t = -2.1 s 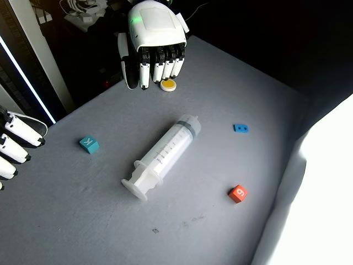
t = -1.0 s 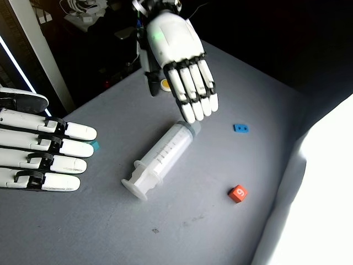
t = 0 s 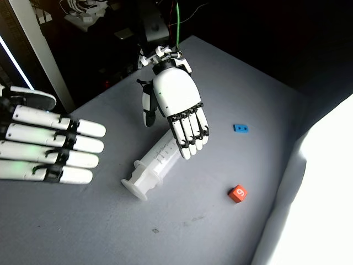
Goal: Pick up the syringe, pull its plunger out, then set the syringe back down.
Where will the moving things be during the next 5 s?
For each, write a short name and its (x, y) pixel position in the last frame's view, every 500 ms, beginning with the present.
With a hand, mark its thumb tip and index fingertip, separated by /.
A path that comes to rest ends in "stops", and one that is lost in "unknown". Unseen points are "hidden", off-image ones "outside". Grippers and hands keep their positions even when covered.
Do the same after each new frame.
large clear plastic syringe: (164, 155) (164, 155) (163, 154) (159, 151) (153, 145) (153, 133) (152, 127) (151, 123) (151, 123) (148, 124) (136, 128)
left robot hand: (55, 102)/(105, 131) (60, 100)/(109, 132) (60, 107)/(109, 145) (61, 113)/(112, 154) (67, 114)/(117, 156) (80, 119)/(131, 136) (95, 130)/(151, 138) (111, 142)/(173, 149) (115, 146)/(172, 152) (111, 148)/(164, 157) (99, 154)/(145, 165)
right robot hand: (148, 126)/(187, 159) (151, 136)/(187, 168) (151, 143)/(183, 170) (151, 142)/(178, 162) (143, 137)/(171, 156) (141, 124)/(172, 144) (142, 117)/(175, 137) (144, 111)/(178, 131) (144, 109)/(178, 130) (142, 108)/(176, 130) (134, 108)/(168, 132)

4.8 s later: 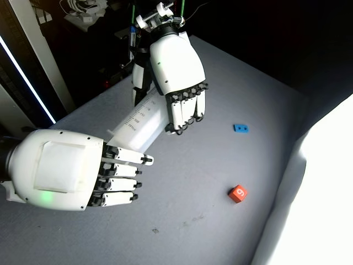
large clear plastic syringe: (140, 126) (132, 130) (122, 135) (113, 142) (111, 144) (112, 143) (119, 142) (138, 144) (144, 144) (150, 145) (152, 145)
left robot hand: (103, 152)/(153, 161) (92, 156)/(133, 171) (72, 164)/(112, 183) (51, 174)/(90, 196) (40, 180)/(80, 204) (38, 183)/(78, 207) (44, 191)/(94, 214) (49, 178)/(103, 233) (49, 174)/(103, 234) (50, 171)/(103, 235) (51, 168)/(104, 233)
right robot hand: (136, 108)/(170, 131) (131, 108)/(165, 133) (127, 107)/(161, 134) (126, 106)/(160, 134) (129, 106)/(163, 133) (132, 105)/(166, 131) (136, 104)/(170, 129) (147, 105)/(181, 125) (151, 109)/(184, 126) (154, 113)/(186, 128) (155, 116)/(183, 130)

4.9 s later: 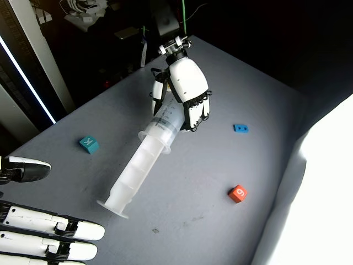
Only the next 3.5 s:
large clear plastic syringe: (151, 145) (153, 142) (152, 141) (153, 142) (154, 144) (155, 146) (164, 149) (162, 147)
left robot hand: (51, 168)/(104, 232) (51, 168)/(103, 236) (51, 168)/(104, 230) (51, 168)/(104, 230) (51, 167)/(103, 230) (52, 167)/(103, 231) (38, 168)/(99, 203) (44, 160)/(106, 188)
right robot hand: (155, 116)/(184, 130) (156, 116)/(183, 129) (154, 116)/(180, 129) (153, 118)/(181, 132) (152, 119)/(182, 136) (151, 120)/(183, 140) (142, 120)/(194, 143) (145, 116)/(199, 141)

